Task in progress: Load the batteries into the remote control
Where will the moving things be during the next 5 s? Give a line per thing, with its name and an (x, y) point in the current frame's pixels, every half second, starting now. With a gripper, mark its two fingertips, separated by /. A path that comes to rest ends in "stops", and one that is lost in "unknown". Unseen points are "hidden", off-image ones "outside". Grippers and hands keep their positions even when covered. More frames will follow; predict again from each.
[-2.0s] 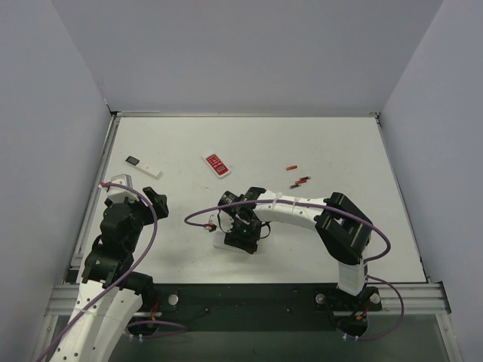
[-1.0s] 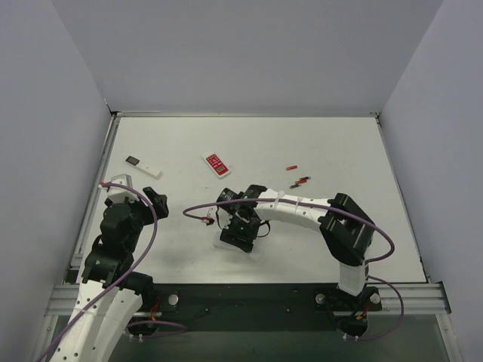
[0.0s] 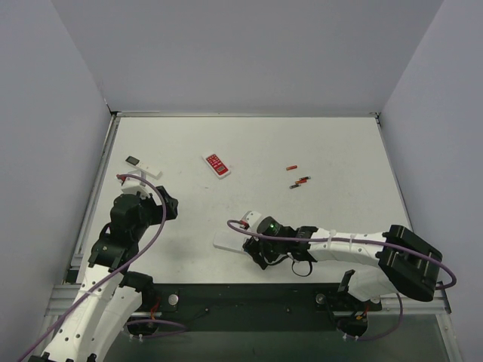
robot's right gripper: (255, 260)/(264, 246) (254, 258)/(265, 246) (252, 260)/(263, 247) (250, 259)/(260, 248) (257, 257)/(263, 248) (249, 246)/(253, 236) (251, 253)/(253, 242) (249, 252)/(251, 242) (250, 253)/(252, 243) (249, 251)/(251, 240) (250, 250)/(251, 238)

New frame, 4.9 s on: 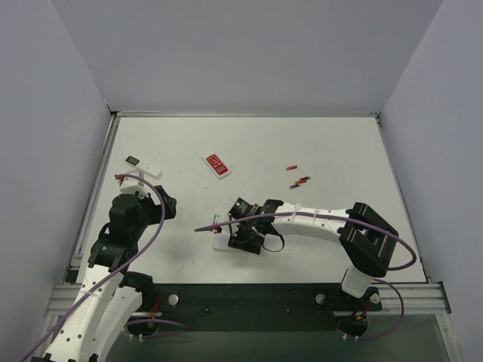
robot's left gripper: (151, 205)/(175, 200) (151, 205)/(175, 200) (151, 205)/(175, 200) (168, 212)/(191, 209) (196, 234)/(218, 237) (207, 233)/(225, 235) (215, 235)/(227, 236) stops
robot's right gripper: (249, 250)/(251, 238) (248, 250)/(250, 238) (246, 250)/(249, 235) (252, 238)/(260, 228) (253, 239)/(259, 232) (250, 239)/(255, 234) (250, 241)/(256, 235) (251, 245)/(256, 241) (251, 246)/(255, 242) stops

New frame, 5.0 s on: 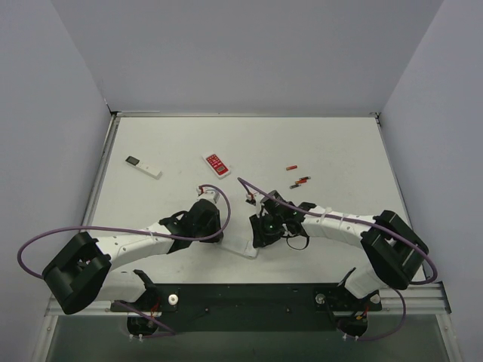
plain white remote control: (238, 246) (238, 246) (239, 248) (239, 248) (238, 248) (238, 248) (233, 246) (222, 239) (220, 240) (223, 240) (229, 242)
white battery cover: (252, 250) (251, 252) (251, 254) (250, 256) (249, 256) (248, 256) (244, 253) (234, 245) (233, 244) (236, 244) (243, 244)
robot's left gripper: (218, 235)/(223, 235) (218, 235)/(223, 235) (219, 235)/(224, 235) (217, 238)/(226, 239) (214, 240)/(230, 241) (216, 241)/(231, 242) (212, 242)/(227, 243) (196, 237)/(212, 234) (192, 239)/(208, 236) (196, 236)/(210, 235) (205, 242)/(216, 242)
robot's right gripper: (254, 246)/(256, 245) (254, 246)/(256, 246) (256, 251)/(257, 250) (255, 252)/(257, 252) (253, 255)/(256, 254) (252, 256)/(255, 255) (248, 254)/(251, 253) (239, 236)/(241, 234) (242, 233)/(246, 228) (246, 241)/(259, 237) (246, 240)/(256, 238)

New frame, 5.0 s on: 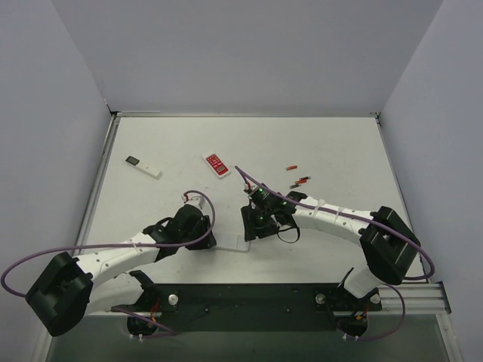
robot's left gripper: (206, 243)/(216, 242) (206, 244)/(218, 243) (203, 241)/(215, 239) (209, 242)/(216, 241) (210, 241)/(217, 241) (211, 241)/(217, 240) (212, 240)/(218, 240) (201, 224)/(220, 220) (151, 201)/(175, 192) (86, 214)/(109, 198) (92, 215)/(117, 200)
robot's right gripper: (247, 240)/(256, 238) (248, 243)/(255, 242) (247, 242)/(252, 241) (244, 242)/(248, 241) (244, 242)/(247, 242) (244, 242)/(247, 242) (244, 243)/(247, 242) (243, 218)/(257, 216) (315, 179)/(339, 187) (355, 183)/(382, 197) (369, 191)/(399, 205)

